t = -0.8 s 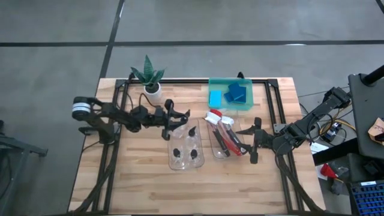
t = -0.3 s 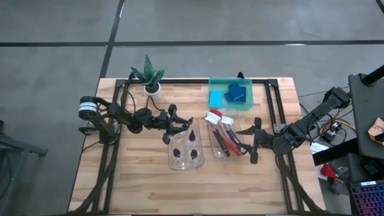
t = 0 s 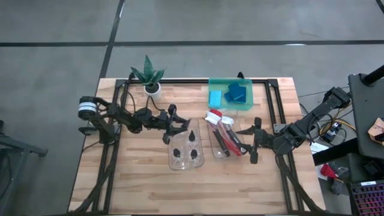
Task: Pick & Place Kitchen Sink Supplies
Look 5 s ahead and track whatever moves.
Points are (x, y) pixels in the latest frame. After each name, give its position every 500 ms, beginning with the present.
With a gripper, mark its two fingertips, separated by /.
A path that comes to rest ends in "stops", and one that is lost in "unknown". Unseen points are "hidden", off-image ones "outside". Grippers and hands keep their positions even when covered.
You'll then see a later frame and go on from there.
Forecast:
robot's left gripper: (188, 122)/(187, 129) (185, 124)/(183, 131) (181, 121)/(178, 130) (171, 116)/(168, 126) (164, 126)/(164, 126) (158, 127)/(158, 127) (155, 132)/(155, 132) (154, 135)/(154, 135) (155, 132)/(155, 132) stops
robot's right gripper: (234, 143)/(236, 133) (234, 143)/(236, 133) (234, 143)/(235, 133) (235, 137)/(237, 129) (234, 135)/(234, 135) (241, 132)/(241, 131) (247, 130)/(247, 130) stops

